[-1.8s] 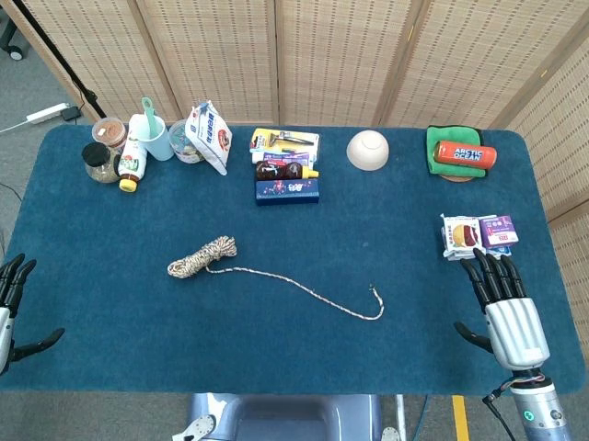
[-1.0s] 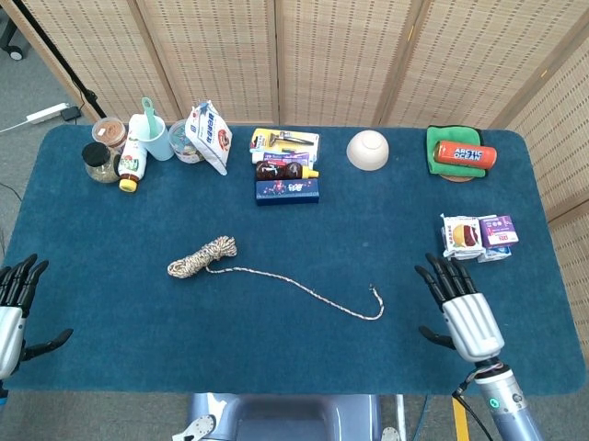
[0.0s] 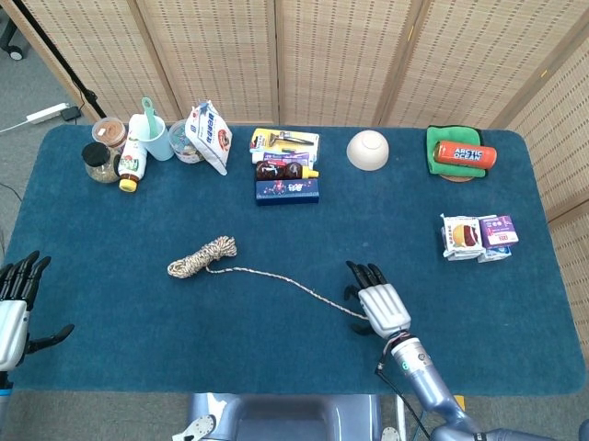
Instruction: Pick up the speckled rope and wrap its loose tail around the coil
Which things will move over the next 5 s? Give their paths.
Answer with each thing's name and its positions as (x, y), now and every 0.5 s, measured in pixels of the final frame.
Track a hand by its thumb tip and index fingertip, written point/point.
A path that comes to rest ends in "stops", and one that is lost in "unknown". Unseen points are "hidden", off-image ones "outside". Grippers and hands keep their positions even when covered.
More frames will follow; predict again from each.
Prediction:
left robot hand: (74, 325)/(51, 257) (72, 325)/(48, 257) (71, 324)/(47, 256) (71, 324)/(46, 256) (72, 323)/(48, 256) (81, 317)/(60, 250) (114, 303)/(103, 237) (161, 294)/(159, 230) (188, 291)/(185, 230) (194, 283)/(191, 224) (198, 275)/(198, 234)
right robot hand: (352, 326)/(346, 299) (348, 320)/(344, 303) (346, 315)/(344, 307) (348, 313)/(346, 308) (349, 312)/(347, 308) (349, 309)/(348, 305) (351, 303)/(350, 298) (354, 297)/(353, 292) stops

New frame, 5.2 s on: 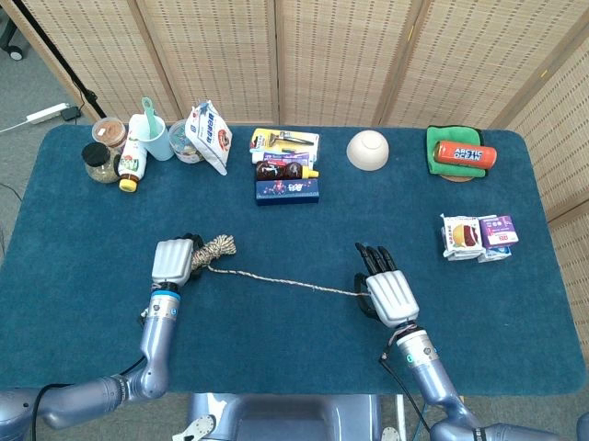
speckled rope: (226, 263) (227, 261) (243, 253) (266, 253) (282, 262) (289, 264) (288, 267) (283, 270) (285, 268) (288, 245) (299, 234)
left robot hand: (200, 272)/(202, 244) (201, 269)/(203, 243) (216, 257)/(225, 234) (243, 256)/(257, 236) (265, 263)/(277, 244) (277, 269)/(288, 250) (279, 275)/(293, 258) (264, 280)/(279, 263) (261, 279)/(278, 260) (265, 255)/(278, 232) (276, 243)/(288, 220)
right robot hand: (358, 298)/(357, 292) (357, 298)/(356, 292) (344, 295)/(343, 291) (319, 287)/(317, 281) (300, 268)/(298, 261) (278, 236)/(276, 228) (272, 195)/(271, 187) (318, 167)/(319, 161) (350, 183)/(351, 176) (348, 218)/(348, 212) (342, 251)/(342, 245)

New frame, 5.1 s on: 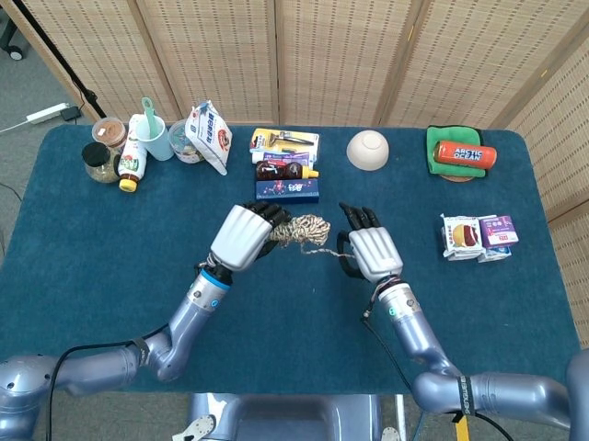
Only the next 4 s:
speckled rope: (301, 232) (306, 228) (306, 230) (309, 239) (314, 255) (314, 265) (313, 272) stops
left robot hand: (278, 241)/(291, 218) (283, 238)/(295, 214) (284, 241)/(296, 216) (290, 248)/(300, 224) (296, 262)/(306, 238) (297, 268)/(307, 246) (300, 271)/(312, 254) stops
right robot hand: (341, 257)/(341, 252) (329, 285)/(328, 279) (316, 303)/(315, 298) (297, 316)/(295, 311) (288, 301)/(286, 295) (300, 262)/(297, 257) (320, 233)/(319, 227) (332, 230)/(331, 225) (334, 248)/(333, 243)

